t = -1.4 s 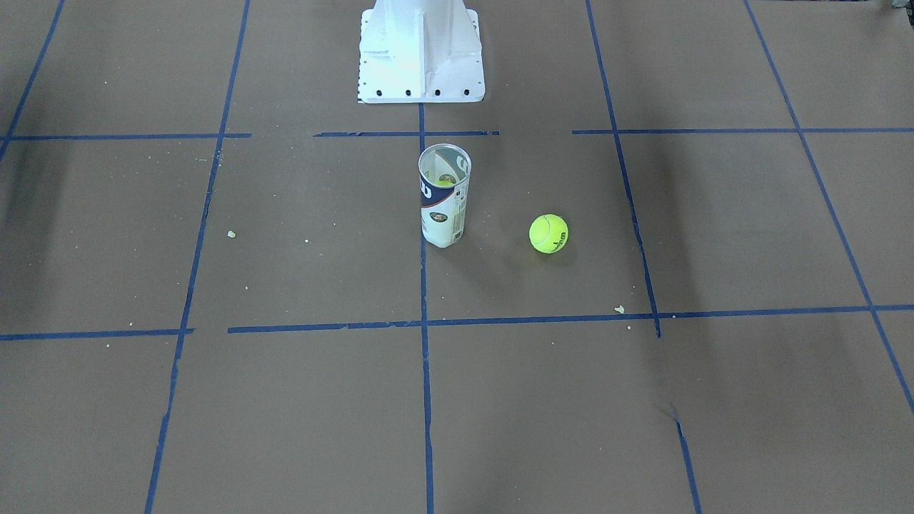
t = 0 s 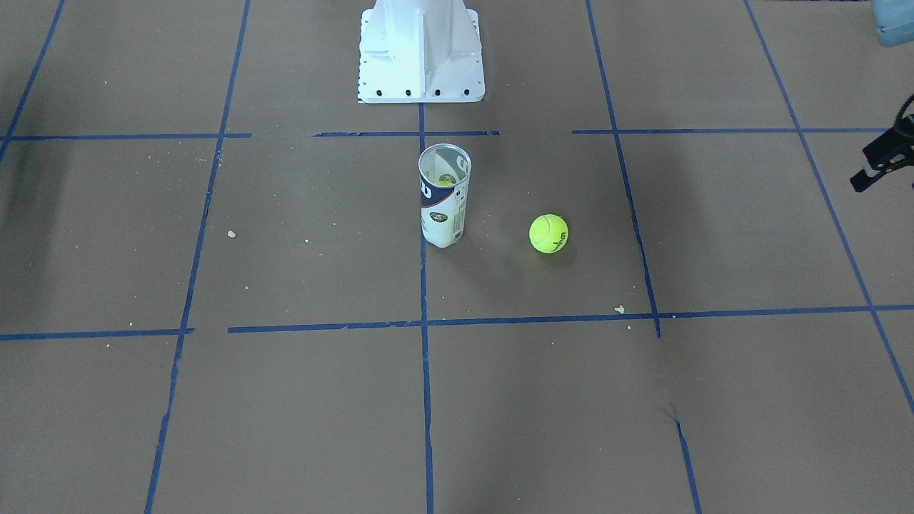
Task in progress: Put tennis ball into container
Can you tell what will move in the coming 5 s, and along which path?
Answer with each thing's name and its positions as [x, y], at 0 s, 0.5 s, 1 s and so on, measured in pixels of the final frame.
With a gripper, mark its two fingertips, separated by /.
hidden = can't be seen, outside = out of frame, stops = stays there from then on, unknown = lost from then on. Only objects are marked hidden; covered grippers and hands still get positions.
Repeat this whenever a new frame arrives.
yellow tennis ball: [548, 233] [548, 233] [548, 233] [548, 233] [548, 233] [548, 233] [547, 234] [557, 226] [588, 190] [596, 122] [522, 129]
black robot gripper: [857, 188]/[913, 188] [745, 201]/[802, 203] [633, 214]/[690, 217] [567, 223]/[622, 227] [548, 229]/[598, 233] [528, 234]/[574, 238] [528, 233]/[569, 237] [538, 224]/[578, 227] [565, 188]/[612, 189] [568, 122]/[624, 118] [497, 128]/[549, 128]

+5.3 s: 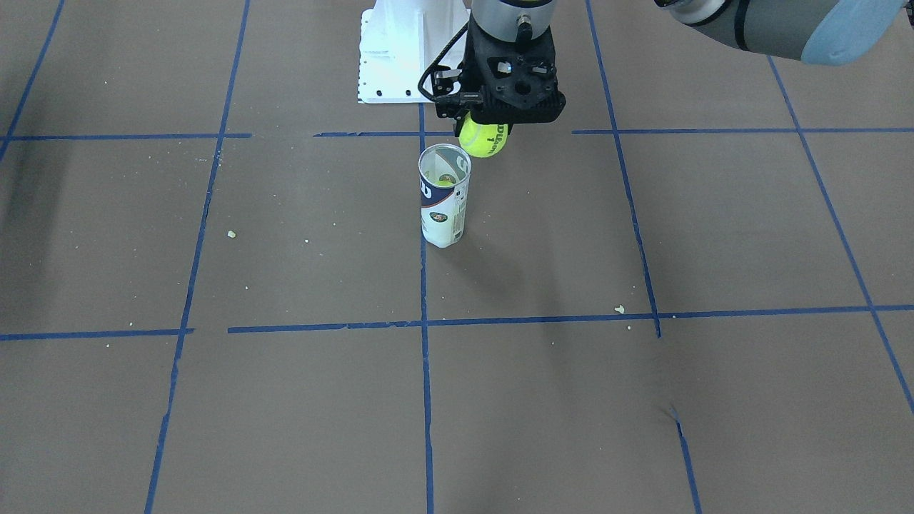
yellow tennis ball: [483, 133] [461, 152] [451, 163] [448, 169] [445, 175] stops
black robot gripper: [458, 131]/[508, 133] [438, 150]/[486, 152] [428, 154]/[478, 157] [424, 150]/[480, 152] [420, 145]/[482, 148] [483, 157]/[550, 161] [597, 182]/[671, 187] outside outside outside outside

